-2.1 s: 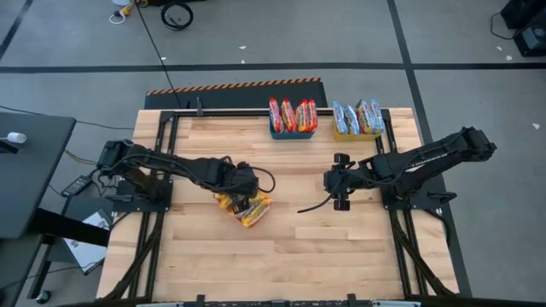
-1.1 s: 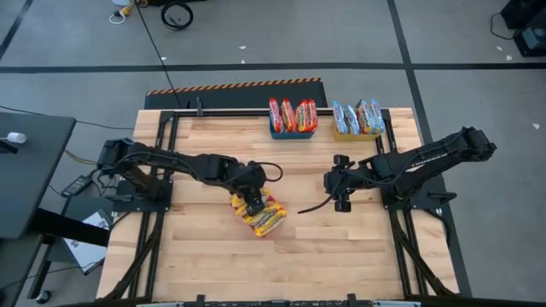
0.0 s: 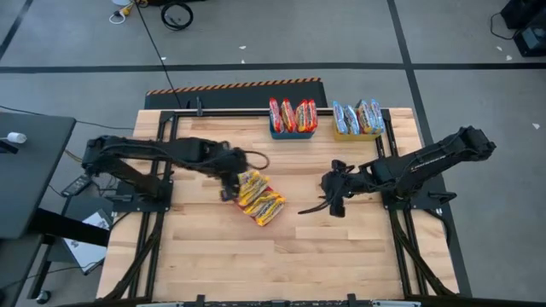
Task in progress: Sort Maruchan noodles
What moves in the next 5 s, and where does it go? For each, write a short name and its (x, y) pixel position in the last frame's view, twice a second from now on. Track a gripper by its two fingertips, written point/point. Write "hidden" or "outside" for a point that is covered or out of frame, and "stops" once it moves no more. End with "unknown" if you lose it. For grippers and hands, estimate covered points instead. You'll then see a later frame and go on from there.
red basket of yellow noodle packets: (258, 199) (258, 199) (256, 197) (253, 196) (258, 195) (254, 194) (256, 196) (256, 197) (254, 195) (247, 191) (245, 190)
robot's left gripper: (238, 171)/(240, 179) (226, 175)/(227, 181) (236, 198)/(235, 204) (222, 190)/(221, 196) (239, 192)/(238, 198) (232, 181)/(230, 187) (246, 187)/(244, 193) (231, 183)/(230, 190) (235, 184)/(235, 190) (219, 174)/(220, 180) (222, 235)/(220, 241)
robot's right gripper: (321, 196)/(322, 185) (300, 222)/(301, 212) (277, 220)/(281, 211) (279, 216)/(281, 206) (277, 217)/(279, 207) (287, 214)/(288, 204) (280, 206)/(280, 196) (284, 204)/(283, 194) (278, 201)/(277, 191) (274, 205)/(274, 194) (273, 220)/(272, 210)

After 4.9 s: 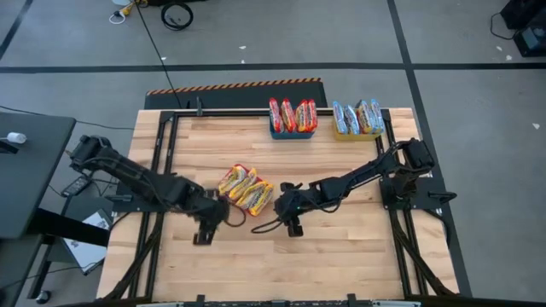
red basket of yellow noodle packets: (245, 190) (245, 190) (239, 180) (231, 168) (223, 156) (214, 144) (203, 132) (203, 125) (203, 125) (201, 124) (195, 124)
robot's left gripper: (220, 220)/(219, 227) (228, 242)/(227, 248) (241, 215)/(242, 221) (257, 207)/(259, 213) (250, 170)/(254, 175) (233, 164)/(237, 168) (205, 148)/(210, 151) (196, 139)/(201, 141) (227, 146)/(231, 149) (225, 138)/(231, 139) (230, 139)/(235, 141)
robot's right gripper: (276, 221)/(275, 210) (275, 226)/(273, 216) (263, 198)/(265, 187) (274, 201)/(276, 190) (276, 203)/(278, 192) (281, 206)/(283, 195) (282, 206)/(283, 196) (283, 211)/(284, 201) (287, 218)/(288, 207) (285, 214)/(287, 203) (282, 211)/(283, 200)

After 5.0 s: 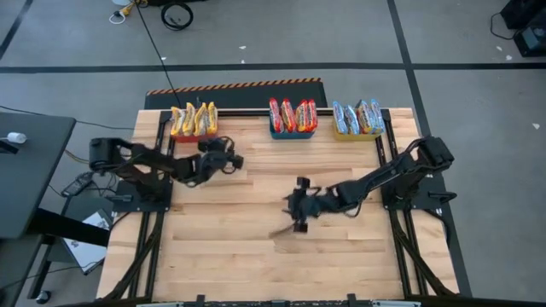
robot's left gripper: (230, 139)/(235, 141) (248, 159)/(248, 159) (234, 162)/(234, 163) (218, 164)/(218, 165) (213, 174)/(213, 175) (212, 172)/(212, 173) (212, 172)/(212, 173) (213, 177)/(213, 178) (211, 189)/(211, 190) stops
robot's right gripper: (282, 211)/(283, 200) (302, 164)/(302, 161) (327, 160)/(327, 160) (344, 168)/(344, 168) (340, 175)/(340, 175) stops

